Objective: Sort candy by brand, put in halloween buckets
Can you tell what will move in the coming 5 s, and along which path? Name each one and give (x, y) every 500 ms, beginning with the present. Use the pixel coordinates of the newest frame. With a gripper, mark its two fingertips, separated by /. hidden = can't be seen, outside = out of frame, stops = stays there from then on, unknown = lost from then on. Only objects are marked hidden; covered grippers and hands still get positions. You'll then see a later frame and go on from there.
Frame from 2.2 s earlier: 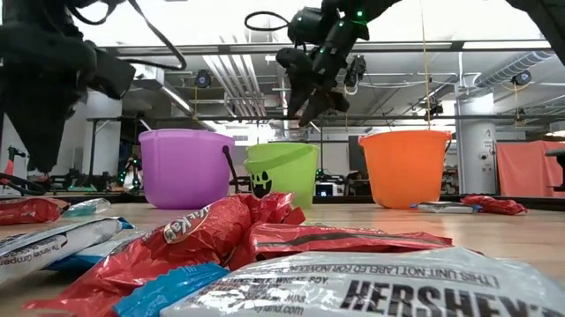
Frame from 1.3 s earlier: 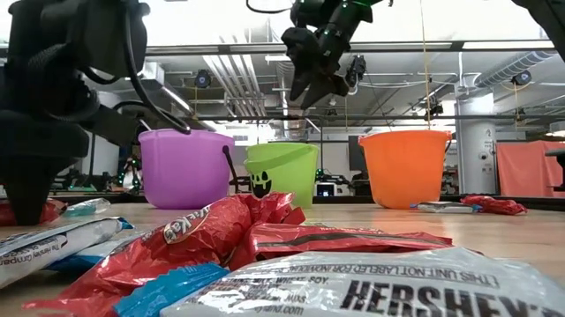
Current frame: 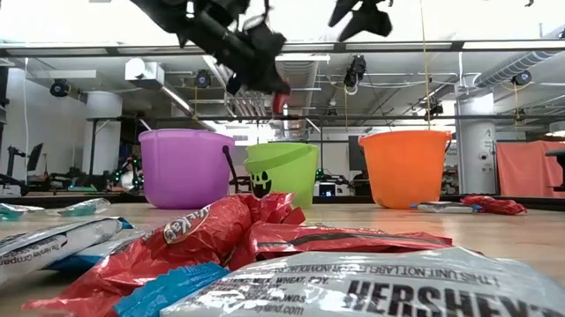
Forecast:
white and blue Hershey's bar: (446, 207) (446, 207) (446, 207) (446, 207) (441, 208) (457, 211) (455, 210) (453, 208) (317, 47) (375, 72) hidden
robot's left gripper: (287, 97)/(288, 97) (285, 105)/(293, 103) (262, 40)/(269, 33) outside (239, 3)/outside (240, 4)/outside (240, 3)/outside (240, 4)/outside outside outside (213, 3)/(221, 2)
robot's right gripper: (334, 29)/(341, 42) (374, 29)/(382, 42) (439, 95)/(449, 106) (443, 182)/(459, 182) (440, 213)/(451, 213) (452, 163)/(449, 167) (484, 215)/(463, 212) (474, 225)/(472, 225) (318, 60)/(320, 61) (373, 79)/(375, 80) (412, 126)/(414, 127)

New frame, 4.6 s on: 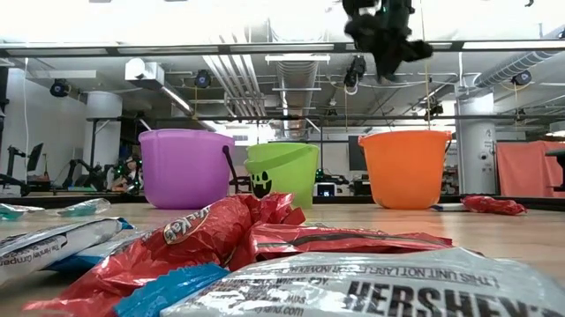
teal candy in clear wrapper: (83, 208) (83, 208) (83, 208) (83, 208) (82, 209) (81, 208) (112, 107) (169, 104) hidden hidden hidden
robot's left gripper: outside (213, 4)/(221, 3) (201, 40)/(207, 36) (103, 96)/(114, 88) (75, 198)/(87, 198) (75, 214)/(81, 215) (84, 112)/(84, 112) (183, 97)/(183, 97) (189, 145)/(190, 145) (182, 124)/(188, 122) (172, 13)/(176, 4)
robot's right gripper: (384, 86)/(385, 86) (419, 130)/(423, 130) (403, 125)/(417, 127) (375, 113)/(389, 118) (356, 104)/(370, 111) (355, 104)/(370, 111) (356, 104)/(370, 111) (339, 86)/(355, 98) (293, 63)/(310, 77) (264, 154)/(297, 166) (257, 205)/(282, 212)

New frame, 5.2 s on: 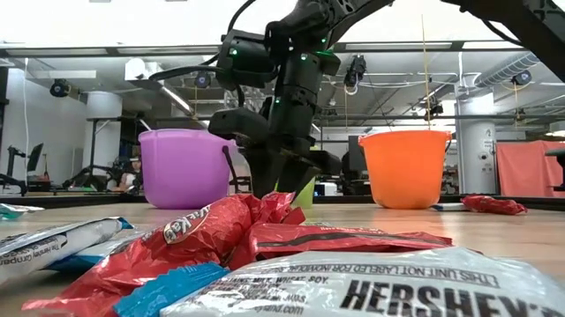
teal candy in clear wrapper: (12, 211) (12, 211) (12, 211) (12, 211) (12, 211) (12, 211) (12, 211) (12, 211) (14, 203) (49, 169) (185, 68)
red KitKat bar: hidden (276, 180) (335, 211) (336, 211) (337, 212) (282, 114) (269, 77) hidden hidden hidden hidden
robot's left gripper: outside (117, 36)/(122, 27) (64, 98)/(68, 91) (64, 93)/(70, 86) (66, 104)/(72, 98) (51, 111)/(57, 105) (9, 170)/(9, 172) (5, 196)/outside (3, 216)/outside (56, 170)/(56, 170) (200, 79)/(200, 79)
robot's right gripper: (262, 213)/(276, 216) (277, 110)/(277, 110) (321, 89)/(322, 90) (322, 174)/(339, 184) (315, 223)/(327, 227) (266, 112)/(267, 114) (258, 72)/(260, 74) (275, 116)/(281, 119) (273, 116)/(285, 123) (272, 111)/(283, 119) (306, 76)/(316, 88)

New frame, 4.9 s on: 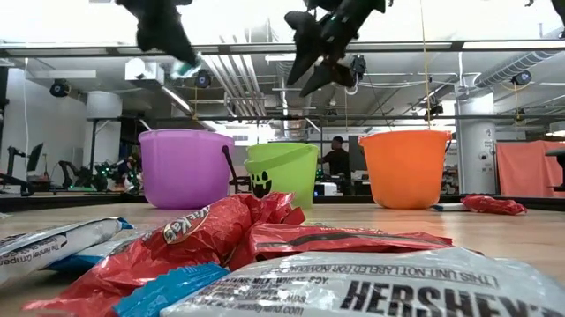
robot's left gripper: (197, 67)/(197, 67) (188, 137)/(188, 137) (182, 156)/(185, 154) (189, 115)/(194, 110) (196, 69)/(202, 63) (192, 85)/(198, 80) (195, 84)/(200, 80) (200, 71)/(203, 64) (156, 38)/(157, 21) (103, 85)/(139, 56) (32, 242)/(110, 211)
robot's right gripper: (292, 85)/(302, 95) (421, 59)/(432, 69) (485, 96)/(502, 101) (534, 112)/(558, 121) outside outside outside (368, 84)/(371, 87) (413, 121)/(417, 120) (405, 121)/(414, 121) (403, 115)/(411, 115)

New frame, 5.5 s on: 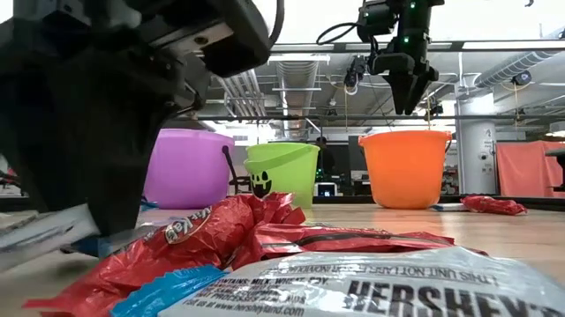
white and blue Hershey's bar: (58, 231) (84, 145) (122, 79) (181, 41) (240, 4) hidden hidden hidden hidden hidden hidden
white and blue Hershey's bar: (125, 241) (149, 164) (159, 135) (150, 180) (141, 225) stops
robot's left gripper: (86, 241)/(112, 237) (119, 138)/(136, 129) (116, 147)/(136, 141) (150, 139)/(151, 139) outside outside outside (243, 6)/outside (161, 51)/(174, 40) (217, 63)/(217, 54) (249, 171)/(246, 177)
robot's right gripper: (401, 115)/(409, 115) (400, 115)/(407, 116) (398, 114)/(405, 116) (393, 112)/(401, 116) outside/(318, 14) outside/(282, 11) outside/(278, 10) (302, 42)/(302, 43) (410, 132)/(414, 132) (403, 121)/(414, 122) (390, 109)/(402, 112)

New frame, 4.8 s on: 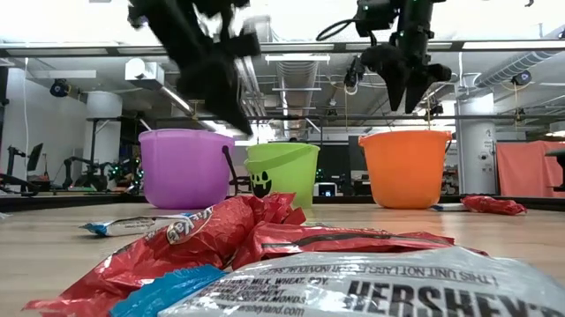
green candy in clear wrapper: hidden hidden hidden (245, 189) (210, 149) (181, 114) hidden hidden hidden hidden hidden
robot's left gripper: (253, 135)/(251, 138) (254, 191)/(253, 197) (253, 207)/(251, 212) (249, 209)/(249, 209) (215, 77)/(215, 77) (180, 129)/(181, 128) (184, 133)/(187, 130) (183, 87)/(188, 81) (179, 65)/(184, 58) (183, 44)/(179, 31) (244, 17)/outside
robot's right gripper: (397, 112)/(408, 114) (386, 108)/(398, 111) (386, 108)/(398, 111) (386, 108)/(398, 111) (381, 108)/(393, 111) (374, 99)/(388, 105) (312, 83)/(328, 96) (283, 177)/(302, 184) (279, 210)/(297, 213) (291, 163)/(291, 164) outside

